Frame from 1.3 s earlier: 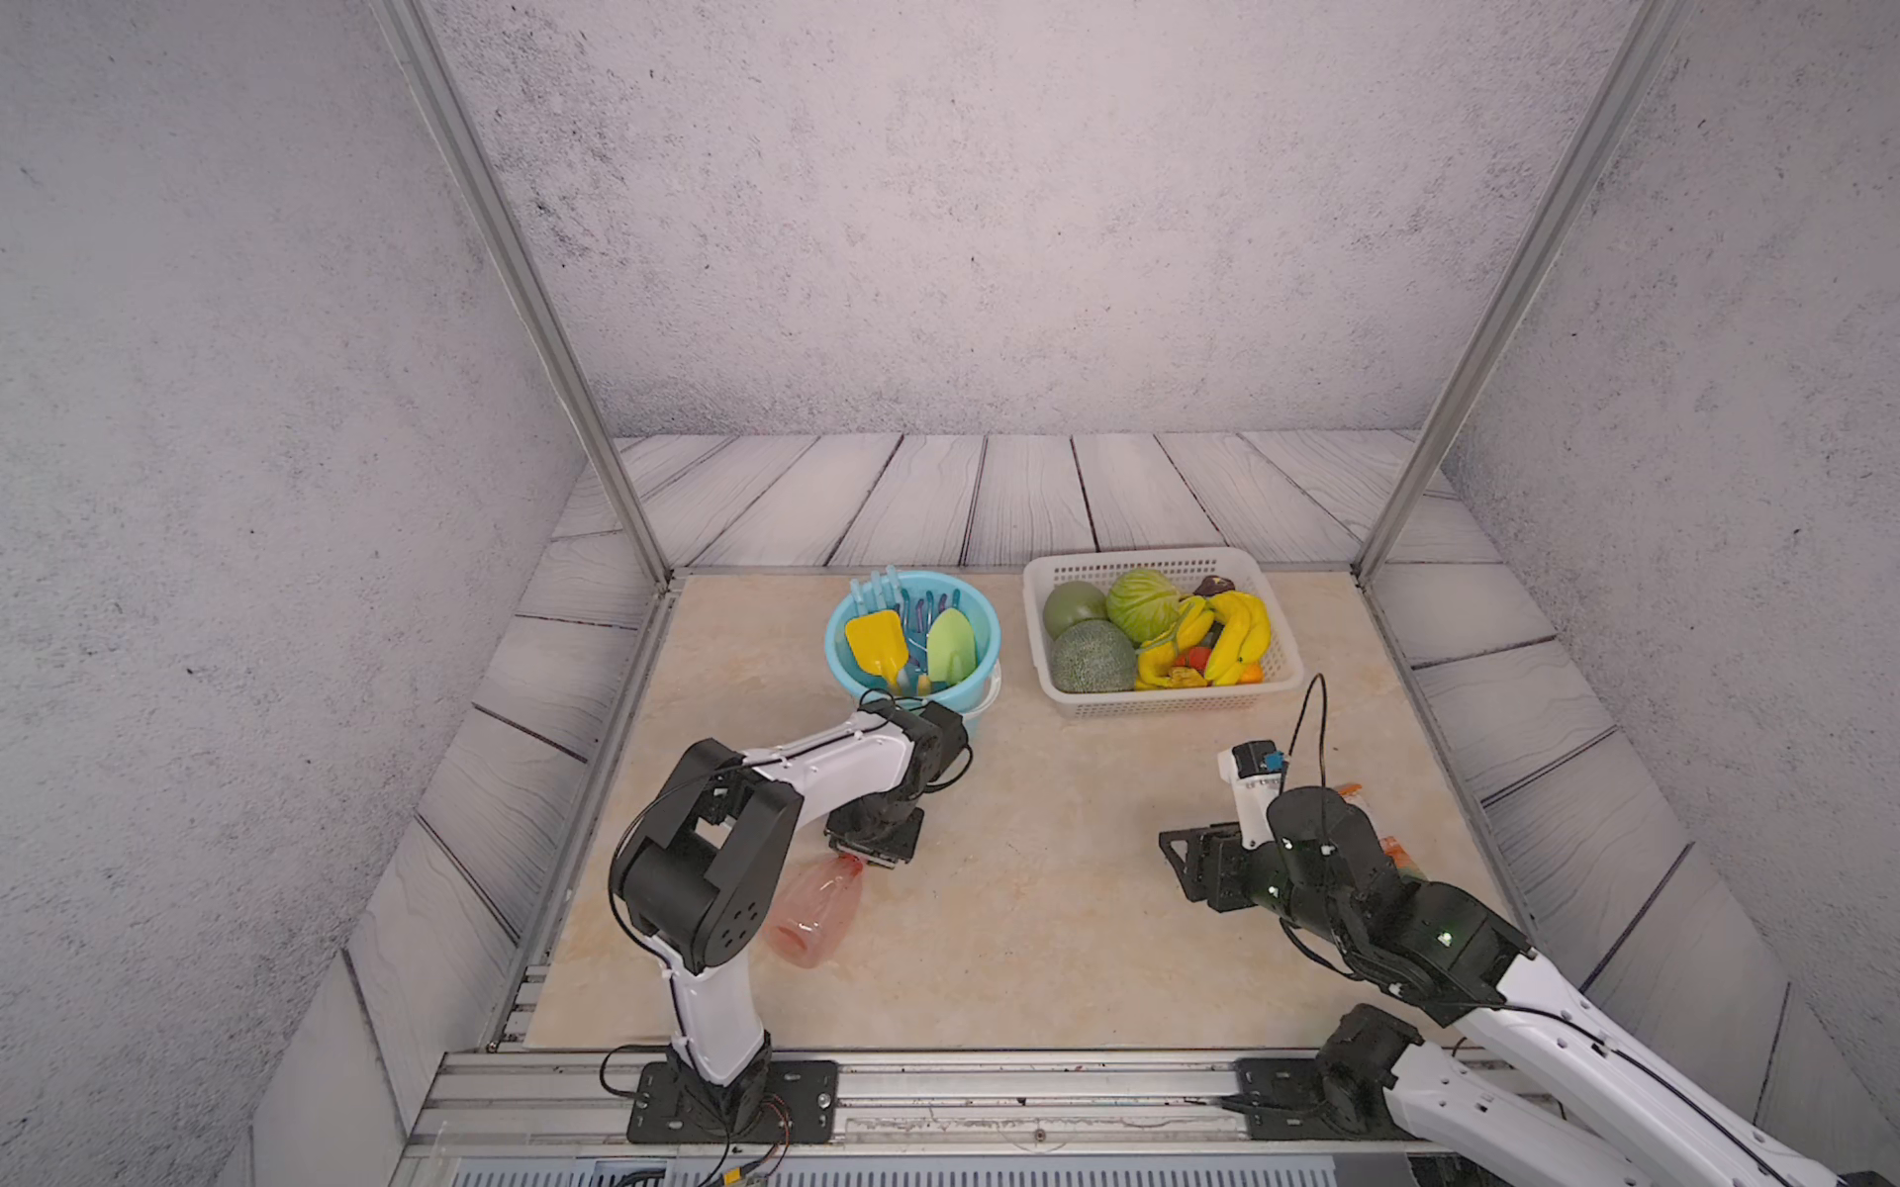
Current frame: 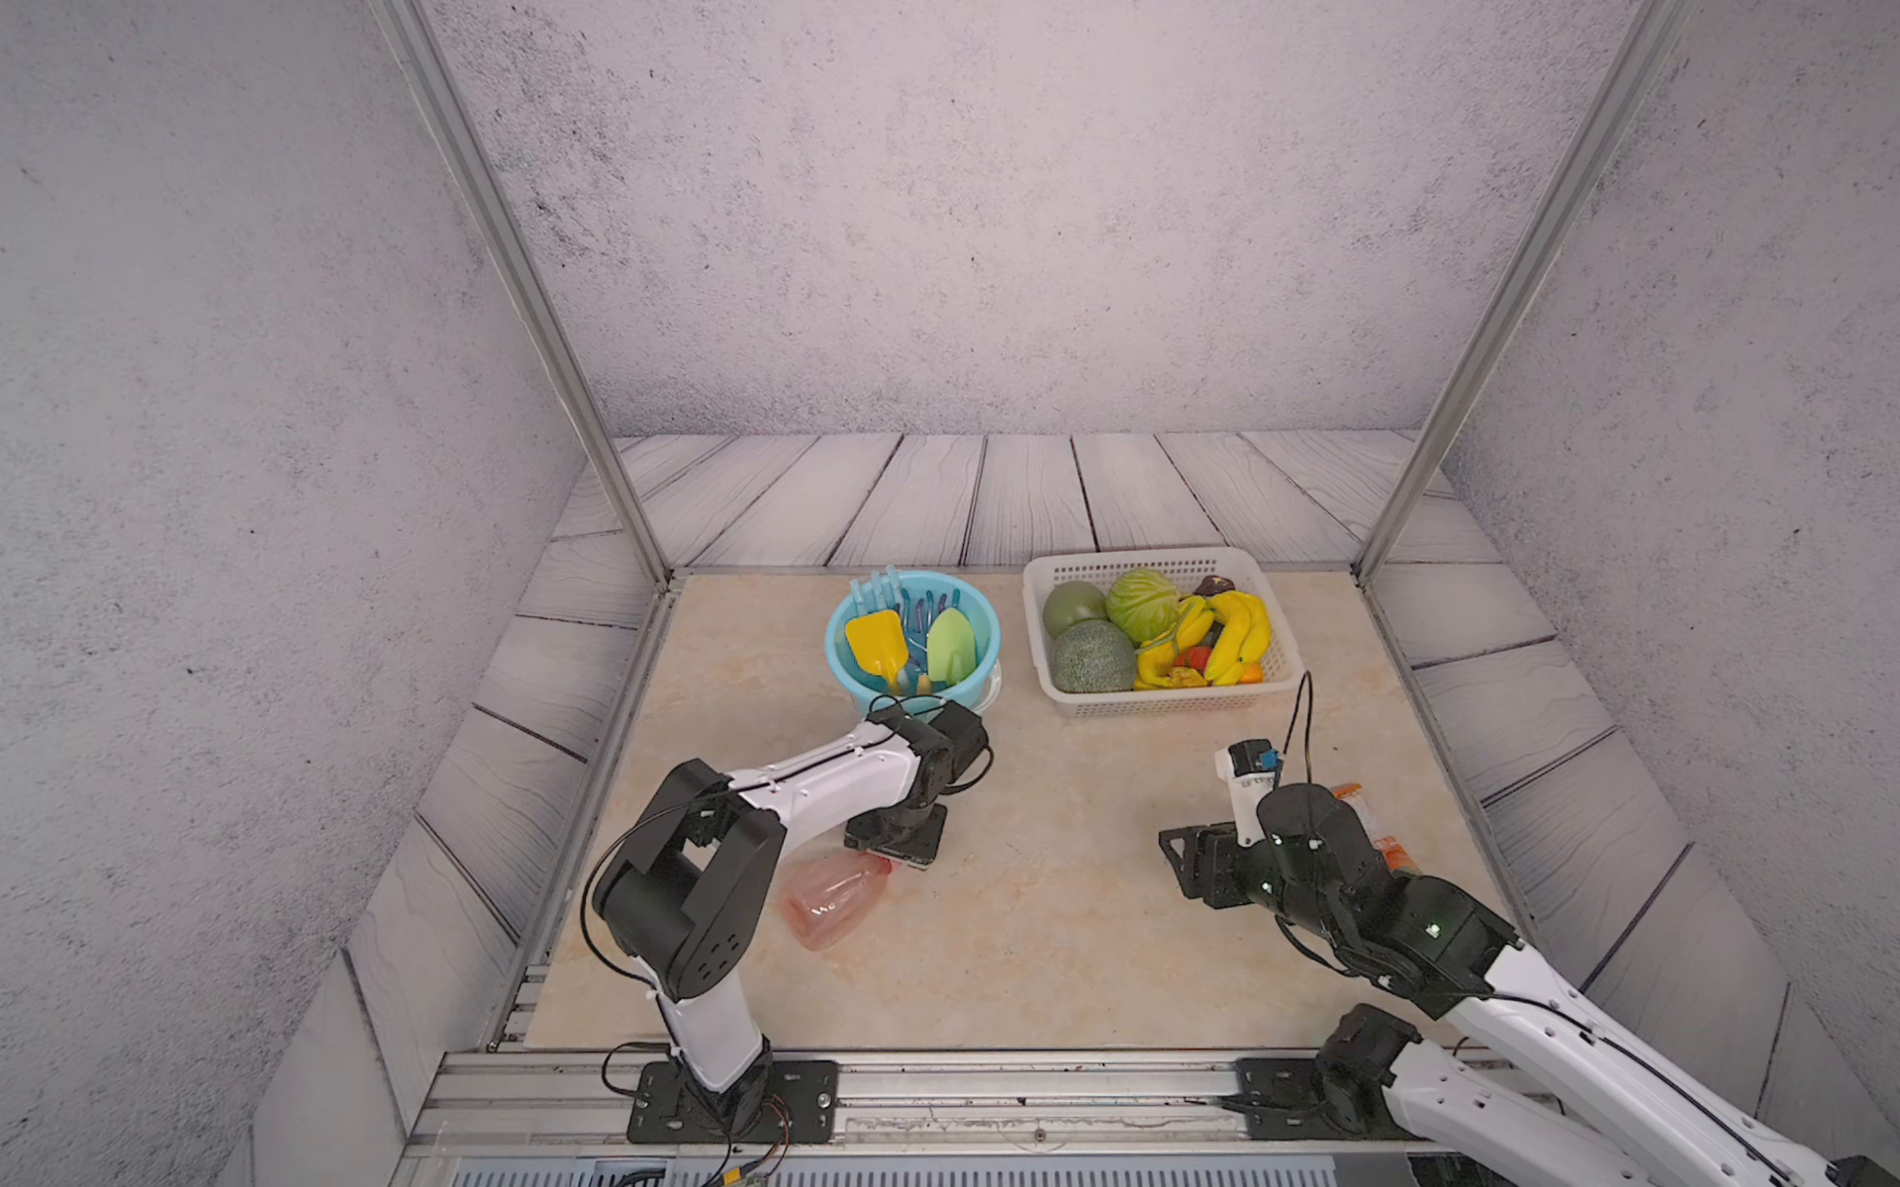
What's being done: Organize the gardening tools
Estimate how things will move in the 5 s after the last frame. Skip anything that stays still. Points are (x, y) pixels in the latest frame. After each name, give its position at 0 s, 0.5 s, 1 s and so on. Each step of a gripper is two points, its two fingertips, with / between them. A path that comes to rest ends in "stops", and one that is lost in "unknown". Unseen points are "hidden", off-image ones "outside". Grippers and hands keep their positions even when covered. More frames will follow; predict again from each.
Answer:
pink spray bottle: (846, 887) (852, 902) (882, 911) (906, 902) (906, 902) (906, 902) (906, 904) (914, 916) (924, 911) (933, 882) (945, 868)
robot's left gripper: (867, 846)/(907, 858) (875, 857)/(906, 867) (899, 862)/(922, 870) (949, 844)/(964, 850) (951, 840)/(986, 855) (908, 831)/(963, 851) (904, 854)/(946, 874) (915, 871)/(946, 886) (928, 869)/(951, 880) (946, 824)/(971, 834) (960, 795)/(987, 804)
robot's right gripper: (1162, 837)/(1213, 832) (1164, 835)/(1216, 830) (1166, 834)/(1218, 829) (1169, 836)/(1221, 832) (1172, 837)/(1226, 832) (1167, 841)/(1228, 837) (1167, 842)/(1228, 838) (1167, 845)/(1227, 842) (1168, 842)/(1228, 840) (1166, 819)/(1228, 817) (1134, 769)/(1186, 765)

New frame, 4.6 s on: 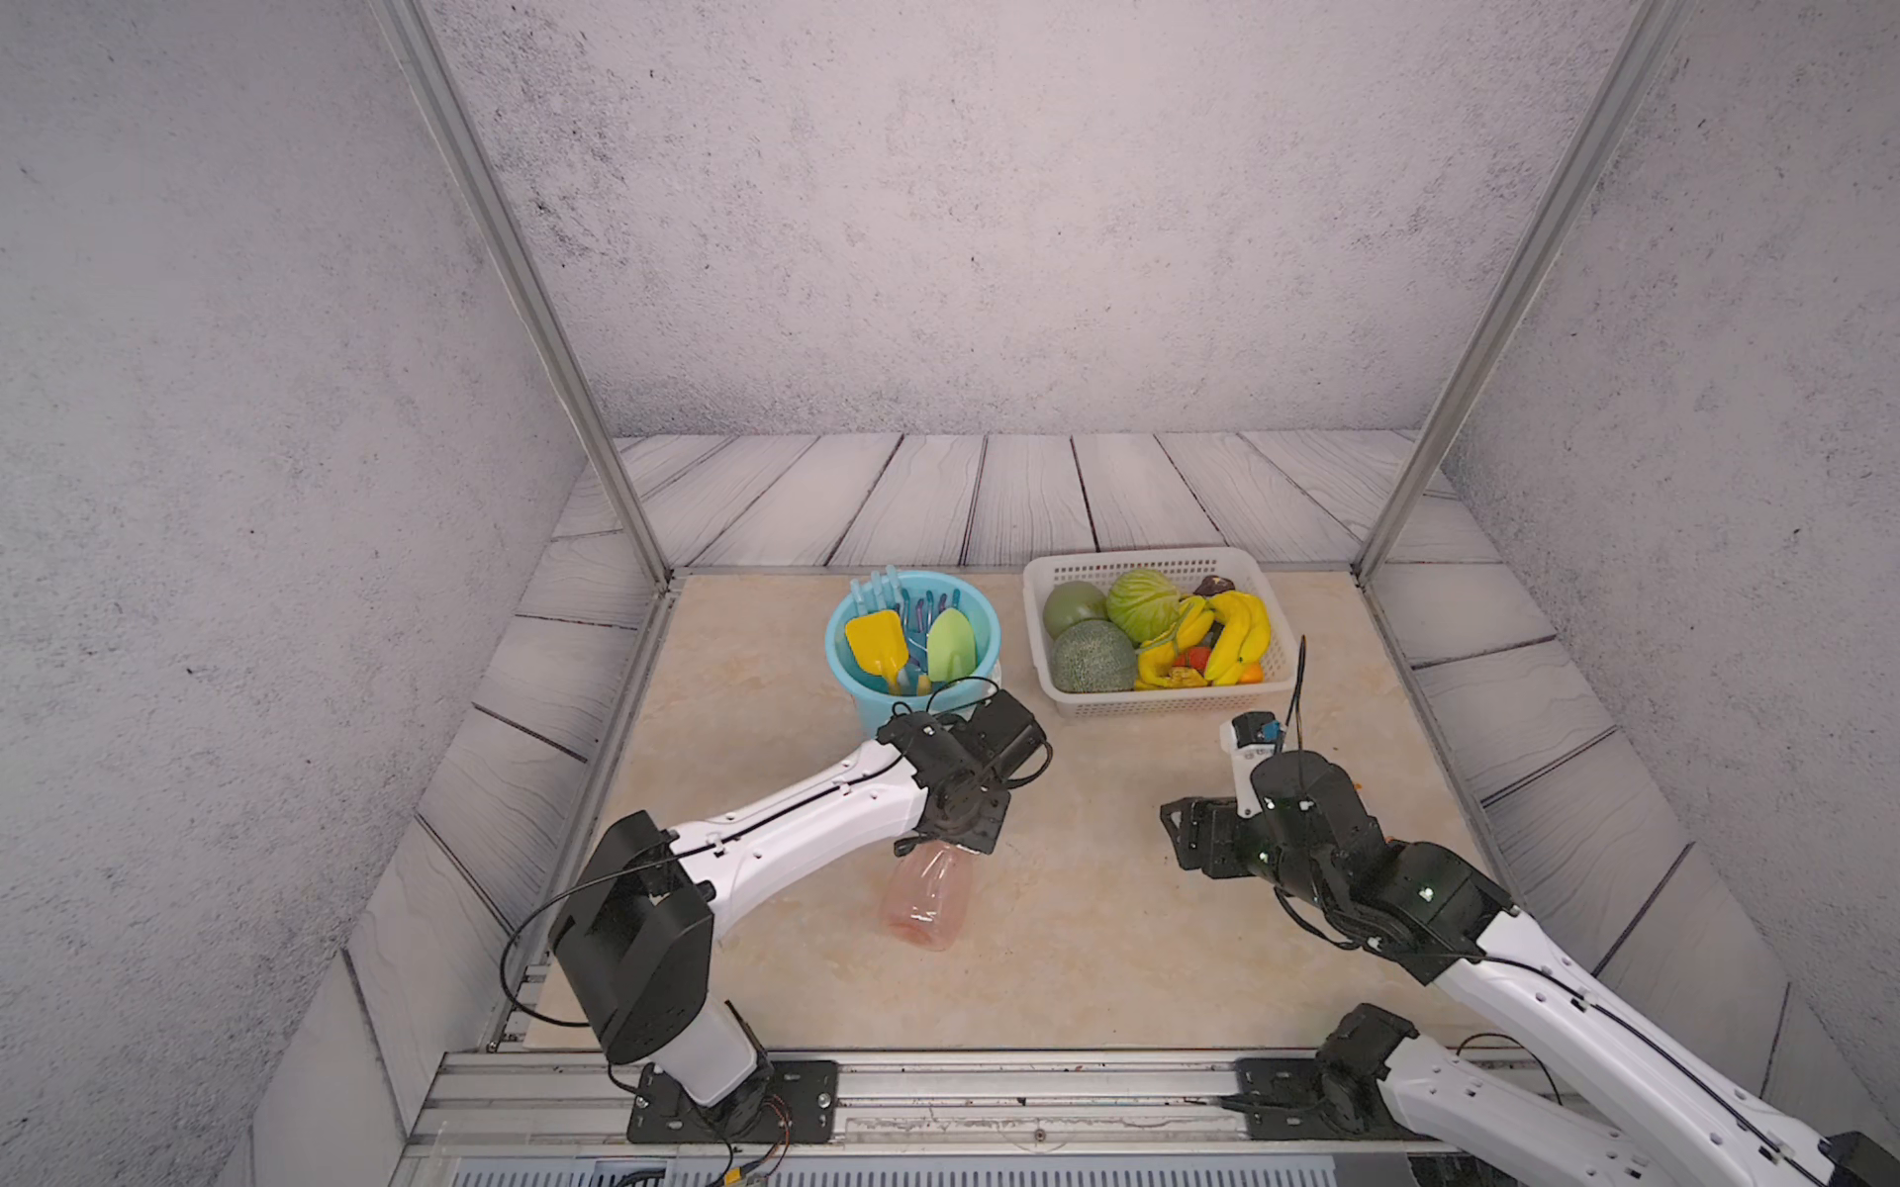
pink spray bottle: (935, 875) (947, 867) (987, 861) (1013, 854) (1024, 840) (1045, 810) (1046, 775) (1027, 763) stops
robot's left gripper: (948, 817)/(974, 826) (962, 795)/(989, 805) (1012, 788)/(1038, 804) (1038, 785)/(1064, 803) (1040, 782)/(1066, 799) (959, 785)/(1018, 816) (851, 823)/(921, 834) (824, 832)/(897, 840) (817, 831)/(894, 838) (820, 816)/(908, 817) (772, 733)/(860, 720)
robot's right gripper: (1163, 811)/(1225, 809) (1121, 763)/(1169, 759) (1066, 761)/(1096, 760) (1047, 767)/(1067, 768) (1047, 762)/(1055, 762) (1064, 742)/(1074, 742) (1071, 707)/(1084, 706) (1023, 711)/(1036, 707) (1005, 718)/(1028, 708) (1017, 694)/(1083, 670) (1208, 657)/(1297, 663)

